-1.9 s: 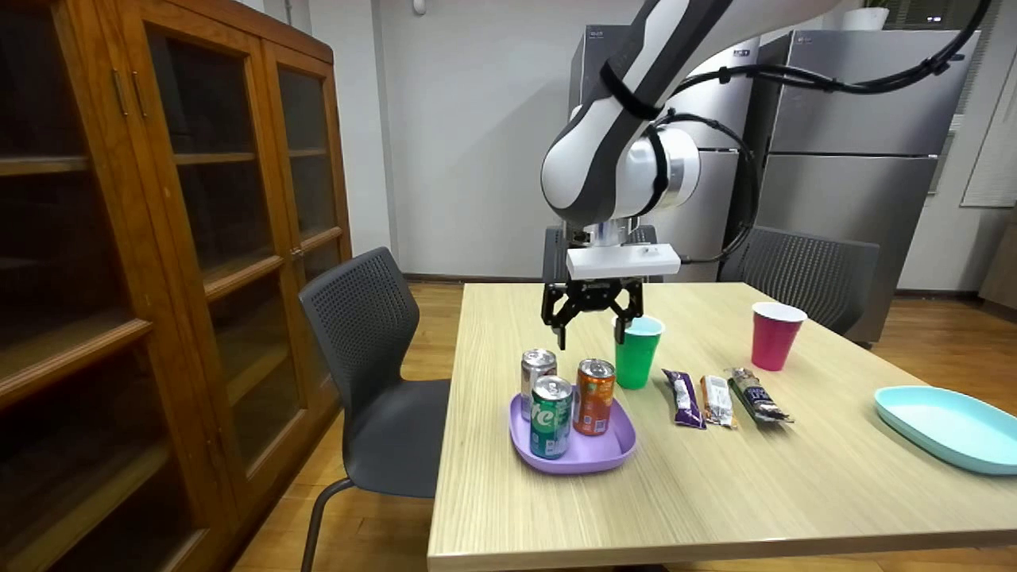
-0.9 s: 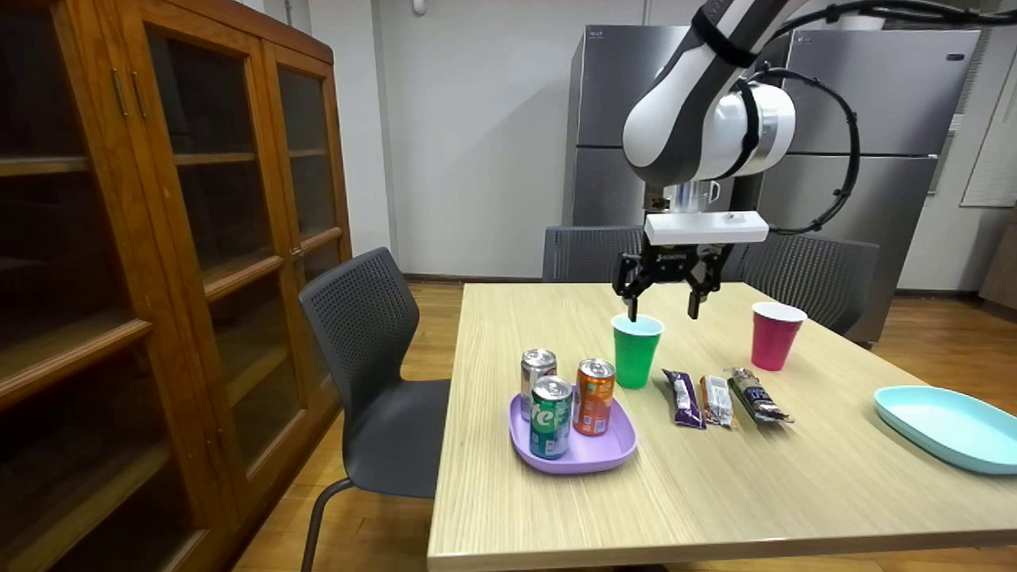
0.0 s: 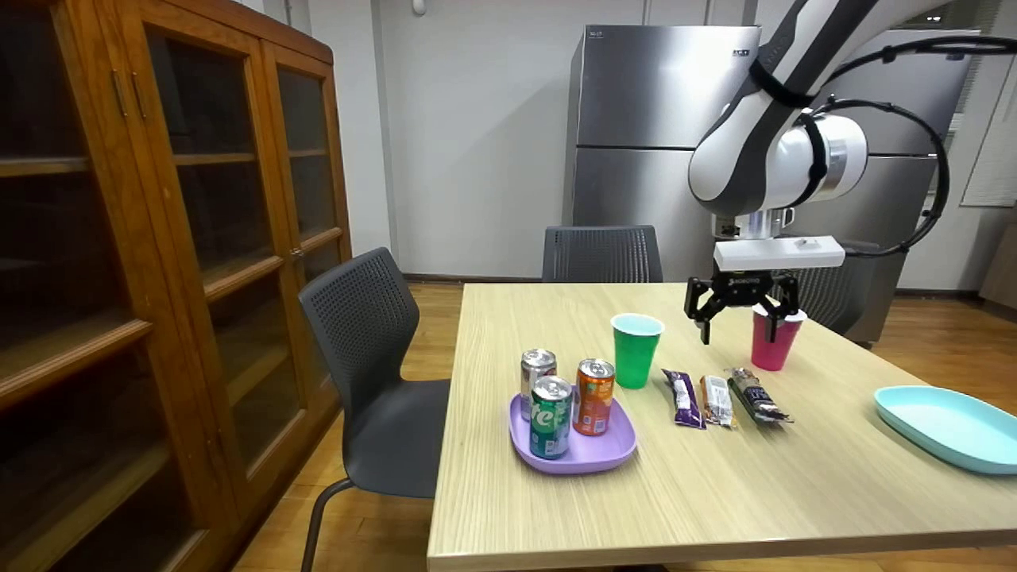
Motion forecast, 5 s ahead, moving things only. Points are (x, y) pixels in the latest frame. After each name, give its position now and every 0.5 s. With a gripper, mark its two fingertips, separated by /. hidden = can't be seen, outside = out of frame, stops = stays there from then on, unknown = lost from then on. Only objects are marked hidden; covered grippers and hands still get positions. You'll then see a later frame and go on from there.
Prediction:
dark snack bar: (756, 394) (756, 394) (756, 394) (756, 394) (756, 394) (757, 394) (757, 395) (758, 395) (761, 393) (767, 376) (794, 348)
gripper: (766, 339)/(708, 343) (772, 341)/(714, 344) (781, 350)/(722, 353) (780, 357)/(723, 359) (778, 365)/(721, 366) (783, 378)/(727, 378) (786, 385)/(730, 385) (777, 389)/(739, 389) (765, 390)/(750, 390) (768, 372)/(753, 372) (799, 344)/(783, 343)

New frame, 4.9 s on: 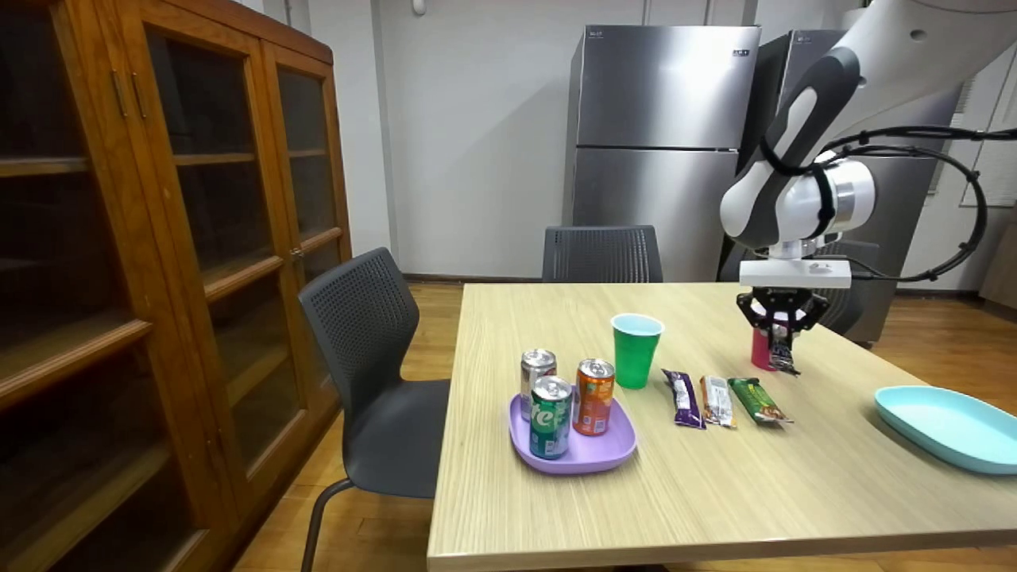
dark snack bar: (780, 348) (833, 349) (885, 356) (929, 375) (957, 400) (984, 425) (984, 434) stops
gripper: (787, 348)/(772, 347) (844, 342)/(827, 341) (899, 354)/(879, 352) (957, 375)/(935, 372) (1008, 403)/(985, 399) outside/(1001, 422) (1008, 436)/(984, 430) (1015, 418)/(950, 403) (968, 381)/(895, 369) (912, 372)/(843, 366) (853, 374)/(790, 372)

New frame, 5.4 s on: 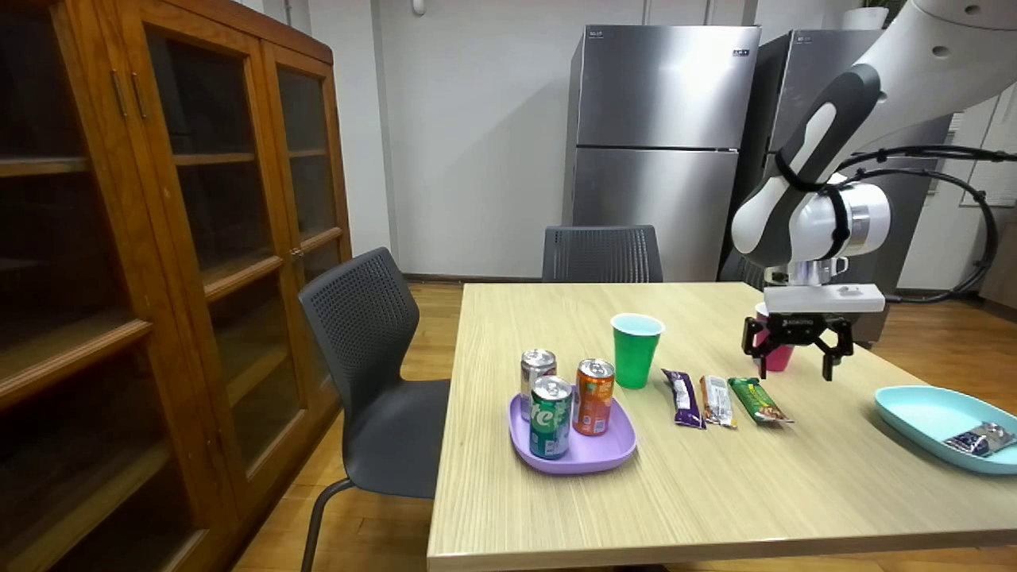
green snack bar: (758, 400) (758, 400) (758, 400) (758, 400) (758, 400) (762, 399) (767, 398) (772, 392) (797, 370) (840, 364) (893, 369)
gripper: (824, 378)/(766, 378) (815, 384)/(764, 386) (801, 392)/(751, 395) (796, 400)/(743, 401) (797, 399)/(742, 399) (790, 400)/(742, 400) (773, 401)/(752, 401) (777, 395)/(756, 395) (800, 369)/(778, 369) (849, 364)/(824, 363) (910, 372)/(881, 369)

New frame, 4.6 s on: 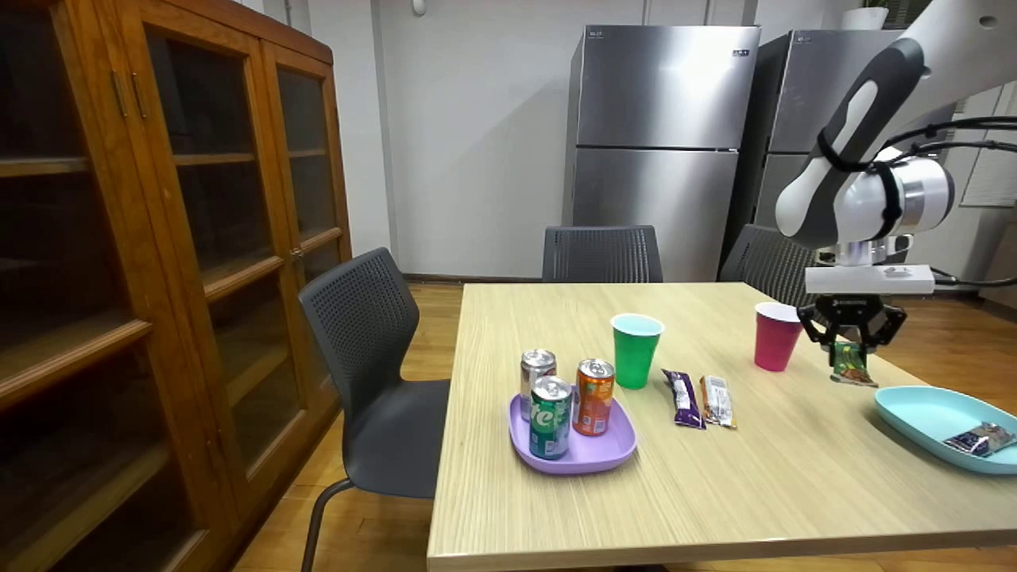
green snack bar: (850, 364) (904, 370) (926, 383) (946, 396) (938, 404) (938, 416) stops
gripper: (861, 366)/(835, 365) (922, 373)/(892, 370) (970, 387)/(938, 382) (976, 404)/(944, 397) (965, 411)/(935, 404) (967, 419)/(931, 409) (965, 401)/(896, 384) (909, 381)/(844, 367) (856, 383)/(793, 372) (801, 386)/(743, 379) (770, 386)/(715, 381)

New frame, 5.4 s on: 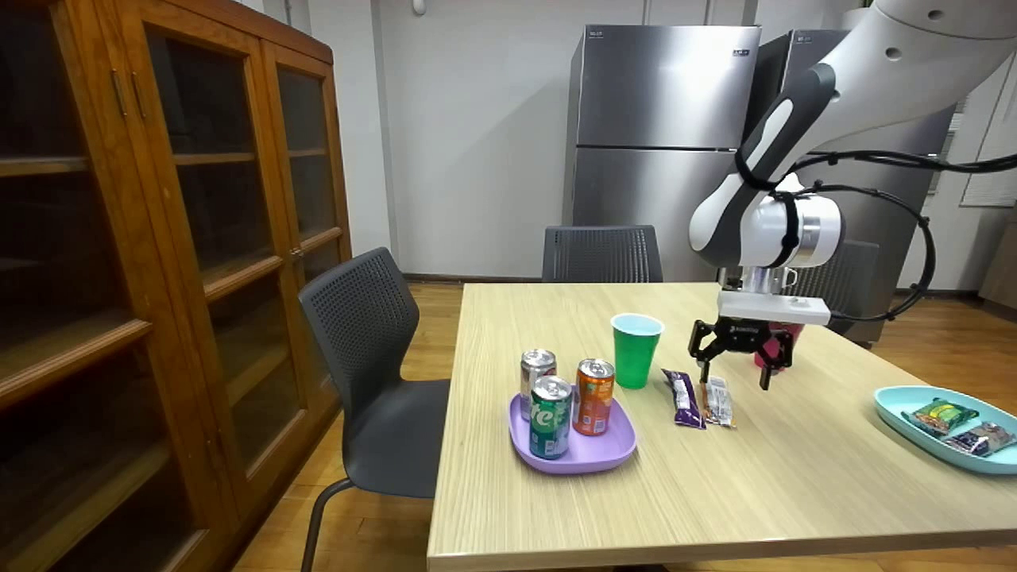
white and orange snack bar: (717, 400) (717, 400) (717, 400) (725, 401) (734, 392) (769, 376) (834, 372) (884, 373) (903, 379) (901, 386) (896, 388)
gripper: (761, 387)/(707, 382) (758, 393)/(704, 388) (755, 396)/(702, 392) (736, 404)/(712, 402) (737, 398)/(713, 396) (776, 375)/(751, 373) (847, 373)/(818, 370) (906, 377)/(874, 372) (931, 389)/(899, 382) (925, 393)/(895, 385) (921, 395)/(892, 387)

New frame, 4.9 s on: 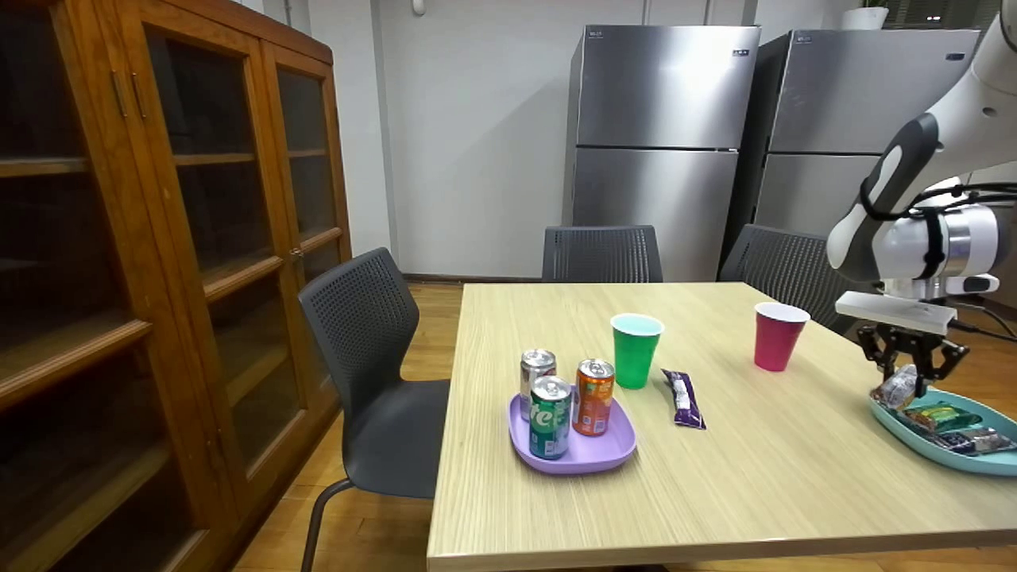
white and orange snack bar: (896, 388) (898, 388) (896, 388) (895, 385) (910, 389) (926, 395) (928, 402) stops
gripper: (921, 395)/(891, 387) (923, 394)/(894, 386) (923, 394)/(894, 385) (920, 391)/(892, 382) (927, 392)/(898, 382) (957, 404)/(926, 392) (966, 408)/(924, 393) (981, 400)/(909, 376) (928, 376)/(861, 358) (865, 377)/(801, 363) (810, 378)/(749, 371)

